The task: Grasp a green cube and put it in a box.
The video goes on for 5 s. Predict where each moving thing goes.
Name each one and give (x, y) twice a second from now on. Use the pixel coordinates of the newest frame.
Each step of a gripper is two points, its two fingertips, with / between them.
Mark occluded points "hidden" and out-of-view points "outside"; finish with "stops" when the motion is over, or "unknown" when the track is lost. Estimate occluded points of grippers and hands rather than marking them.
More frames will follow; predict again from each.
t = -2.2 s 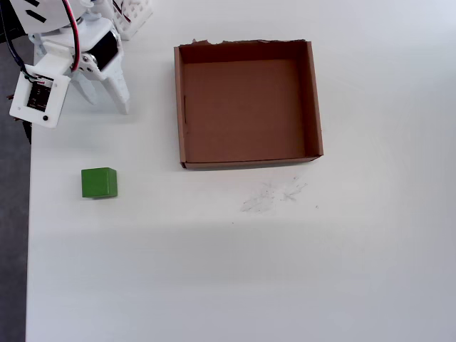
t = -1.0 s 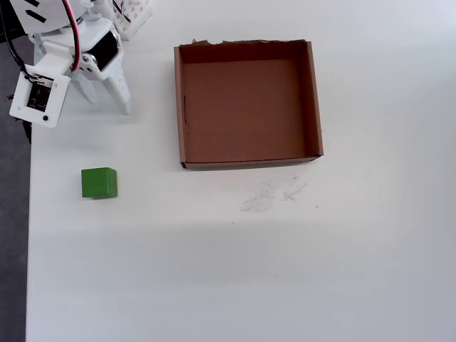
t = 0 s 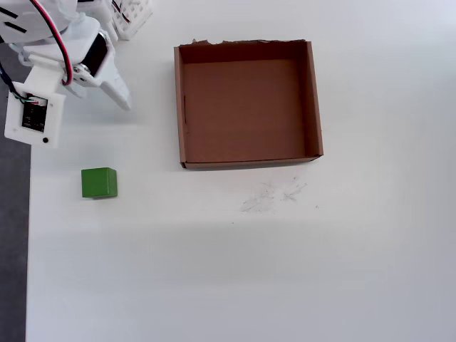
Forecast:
green cube: (99, 183) (99, 183) (99, 183) (99, 183) (99, 183) (99, 183) (99, 183) (100, 186) (101, 189) (129, 191) (189, 160)
gripper: (87, 107)/(111, 115) (67, 139)/(103, 143) (63, 175)/(101, 178) (67, 197)/(101, 200) (76, 199)/(106, 201) (85, 196)/(104, 196) (88, 201)/(103, 202) (90, 202)/(99, 202) (86, 187)/(95, 188) (103, 190)/(113, 191) (188, 163)/(198, 163)

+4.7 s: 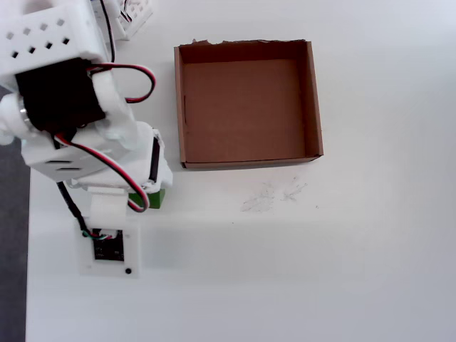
green cube: (147, 191) (217, 139) (222, 110) (217, 109) stops
gripper: (136, 190)/(145, 191) (205, 134)/(214, 134) (209, 120)/(217, 119) (205, 120)/(223, 118) (171, 140)/(196, 141) (93, 144)/(96, 144) (97, 120)/(98, 120) (100, 107)/(102, 107) (98, 103)/(100, 103) (97, 103)/(104, 103) (102, 98)/(108, 99)

